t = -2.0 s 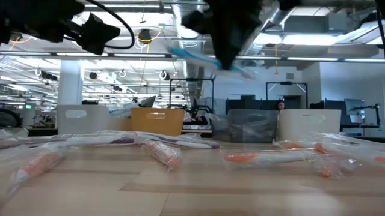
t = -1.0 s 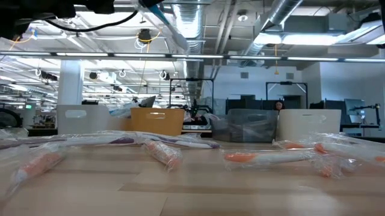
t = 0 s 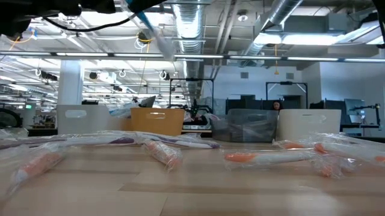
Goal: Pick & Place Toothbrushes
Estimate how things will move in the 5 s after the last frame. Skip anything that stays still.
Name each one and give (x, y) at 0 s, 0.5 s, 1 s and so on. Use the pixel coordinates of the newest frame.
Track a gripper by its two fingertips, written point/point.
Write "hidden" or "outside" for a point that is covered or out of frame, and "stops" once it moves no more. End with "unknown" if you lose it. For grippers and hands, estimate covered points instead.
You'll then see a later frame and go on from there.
wrapped blue toothbrush: (150, 26) (132, 41) (123, 43) (118, 55) (113, 67) (108, 84) (104, 102) (102, 110) (101, 113) stops
robot's left gripper: outside outside (126, 1)/(125, 0) (121, 5)/(121, 4) (126, 41)/(126, 41) (119, 85)/(120, 85) (116, 103)/(116, 103) (115, 113)/(116, 112) (112, 114)/(116, 112) (113, 92)/(118, 91) (101, 57)/(94, 45)
robot's right gripper: (134, 6)/(133, 6) (137, 13)/(135, 15) outside/(231, 3) outside outside outside outside (289, 0)/(288, 1) (289, 1)/(287, 2) (288, 1)/(287, 2) (284, 4)/(283, 5)

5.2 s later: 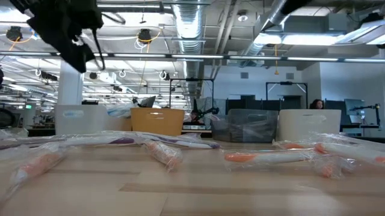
wrapped purple toothbrush: (41, 140) (41, 140) (41, 140) (41, 140) (41, 140) (45, 127) (53, 104) (78, 69) (104, 34) (120, 13) (123, 13)
robot's left gripper: (82, 71)/(70, 58) (64, 110)/(57, 106) (58, 126)/(57, 127) (52, 138)/(55, 140) (42, 146)/(44, 147) (41, 141)/(41, 141) (68, 106)/(68, 106) (127, 29)/(127, 28) outside outside outside
robot's right gripper: (282, 13)/(282, 13) (281, 29)/(280, 28) (280, 26)/(279, 26) (280, 26)/(278, 26) (280, 25)/(278, 25) outside/(248, 1) (224, 15)/(226, 19) outside outside outside outside

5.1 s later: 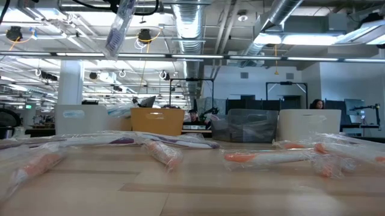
wrapped purple toothbrush: (124, 13) (127, 13) (132, 13) (163, 13) (209, 13) (249, 11) (254, 37) (252, 73) (252, 98) (249, 107) (247, 113)
robot's left gripper: outside outside outside outside outside (156, 5)/outside (144, 35)/(136, 29) (123, 47)/(116, 38) (111, 51)/(101, 41) (108, 53)/(99, 44) (109, 53)/(99, 44)
robot's right gripper: outside outside outside outside outside outside (242, 7)/(243, 8) (226, 61)/(226, 61) (225, 88)/(226, 88) (225, 96)/(226, 97) (222, 105)/(224, 105)

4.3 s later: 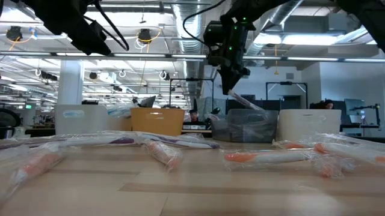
wrapped purple toothbrush: (250, 105) (248, 110) (245, 116) (243, 121) stops
wrapped purple toothbrush: (154, 137) (154, 137) (154, 137) (154, 137) (154, 137) (154, 137) (154, 137) (154, 137) (156, 136) (166, 133) (175, 129)
robot's left gripper: (108, 53)/(99, 44) (109, 53)/(99, 44) (109, 53)/(99, 44) (108, 54)/(98, 44) (109, 53)/(97, 46) (102, 59)/(90, 51) (95, 58)/(84, 49) stops
robot's right gripper: (223, 93)/(224, 93) (225, 106)/(226, 106) (223, 104)/(229, 104) (220, 80)/(227, 81) (234, 63)/(237, 66) (179, 62)/(180, 66) (168, 100)/(172, 101) (184, 115)/(187, 116) (184, 155)/(188, 151) (189, 154)/(190, 153) (189, 150)/(189, 150)

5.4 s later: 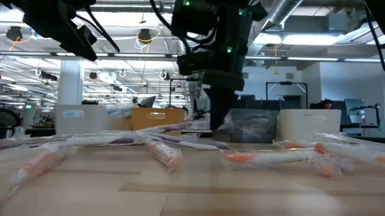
wrapped purple toothbrush: (183, 127) (212, 84) (246, 40) (269, 40) (256, 59) (245, 80) (237, 110) (233, 121) stops
robot's left gripper: (95, 59)/(84, 51) (95, 59)/(84, 51) (95, 59)/(84, 51) (95, 59)/(84, 51) (96, 60)/(86, 51) (96, 60)/(86, 52) (93, 67)/(83, 60) (90, 76)/(80, 70) (91, 75)/(81, 70) (94, 73)/(83, 68) (109, 52)/(98, 46)
robot's right gripper: (211, 127)/(211, 127) (245, 83)/(245, 83) (275, 39)/(276, 39) (298, 48)/(299, 48) (271, 60)/(272, 60) (257, 82)/(258, 82) (252, 115)/(253, 115) (250, 120)/(255, 119) (243, 99)/(251, 97) (287, 63)/(290, 67) (360, 33)/(345, 45)

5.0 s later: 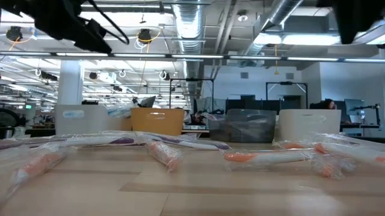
wrapped orange toothbrush: (289, 157) (288, 156) (287, 156) (286, 155) (281, 155) (288, 157) (302, 118) (280, 41) (236, 1) hidden (185, 2)
wrapped orange toothbrush: (360, 153) (360, 153) (360, 153) (360, 153) (359, 154) (362, 155) (373, 157) (379, 160) stops
wrapped orange toothbrush: (332, 166) (331, 166) (330, 166) (328, 166) (327, 166) (333, 166) (348, 166) (351, 165) stops
robot's left gripper: (109, 52)/(98, 46) (118, 37)/(106, 30) (116, 33)/(103, 24) (115, 32)/(101, 23) (115, 34)/(101, 24) (120, 31)/(108, 22) (124, 22)/(112, 12) (125, 22)/(113, 12) (145, 2)/outside outside outside
robot's right gripper: (360, 33)/(345, 45) outside/(373, 106) outside/(359, 147) outside/(364, 161) outside/(363, 171) outside/(379, 180) outside (274, 32)/(274, 32) outside outside outside

